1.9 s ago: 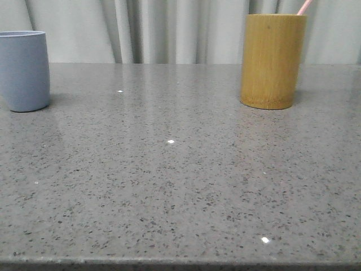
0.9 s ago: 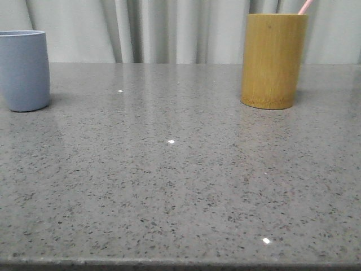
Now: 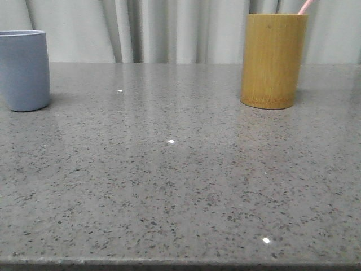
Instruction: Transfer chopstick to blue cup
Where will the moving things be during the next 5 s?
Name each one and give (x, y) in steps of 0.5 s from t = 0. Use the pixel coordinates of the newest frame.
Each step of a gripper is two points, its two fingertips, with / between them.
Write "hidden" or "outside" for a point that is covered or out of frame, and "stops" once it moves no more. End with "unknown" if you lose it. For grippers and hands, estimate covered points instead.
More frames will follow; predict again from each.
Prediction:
blue cup: (23, 71) (23, 71) (23, 71) (23, 71) (23, 71) (25, 68) (64, 52) (134, 48) (158, 70) stops
black robot gripper: outside outside outside outside outside (0, 46)/(15, 45) (34, 33)/(42, 31) (105, 27)/(114, 25) (135, 48)/(144, 46) (133, 47)/(149, 46) (124, 41)/(165, 38)

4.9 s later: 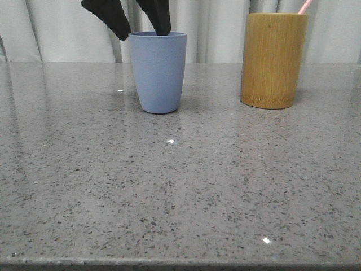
bamboo holder: (272, 61) (272, 61) (272, 61) (272, 61) (272, 61) (272, 61) (272, 61) (272, 61) (285, 60) (301, 59) (301, 59)
pink chopstick: (297, 20) (297, 20) (297, 20) (297, 20) (297, 20) (297, 20) (297, 20) (297, 20) (309, 15) (302, 4) hidden

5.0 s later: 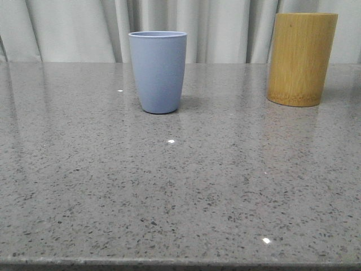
pink chopstick: hidden (170, 7) (177, 11) (169, 17) (158, 23) (153, 26) stops

